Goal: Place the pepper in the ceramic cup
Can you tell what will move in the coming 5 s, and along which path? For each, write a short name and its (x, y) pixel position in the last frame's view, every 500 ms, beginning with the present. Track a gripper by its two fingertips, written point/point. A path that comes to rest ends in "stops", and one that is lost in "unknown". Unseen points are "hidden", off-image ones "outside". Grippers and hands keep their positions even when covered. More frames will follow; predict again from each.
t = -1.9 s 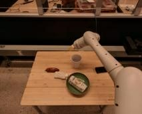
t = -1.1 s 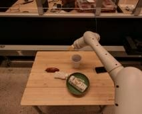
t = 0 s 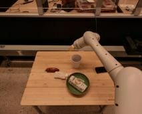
robot's right gripper: (72, 48)/(68, 50) (77, 47)/(74, 50) (89, 52)/(85, 54) (88, 63)/(83, 66) (85, 71)/(81, 75) (76, 75)/(72, 80) (68, 77)/(65, 83) (63, 75)/(59, 82) (63, 72)/(55, 84) (61, 68)/(52, 80) (59, 68)/(51, 80)

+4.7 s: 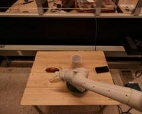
robot's right gripper: (59, 68)/(51, 80) (59, 68)/(51, 80) (56, 67)/(48, 78) (54, 65)/(47, 76) (54, 64)/(47, 75) (54, 64)/(47, 75) (54, 64)/(47, 74) (55, 64)/(47, 74) (54, 65)/(48, 73) (53, 67)/(50, 71) (52, 67)/(50, 72)

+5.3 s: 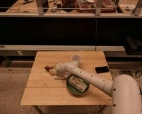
dark red pepper: (51, 69) (53, 68) (58, 67) (66, 67) (73, 68) (80, 68) (86, 68) (89, 63) (89, 54) (85, 50) (81, 52)
robot's right gripper: (52, 67)/(50, 71) (55, 66)/(52, 70) (60, 65)/(57, 69) (68, 66)/(65, 70) (74, 67)/(72, 71) (81, 67)/(79, 71) (88, 67)/(85, 71) (91, 62)/(87, 65) (90, 53)/(86, 56) (86, 49)/(82, 52) (80, 51)/(77, 54)

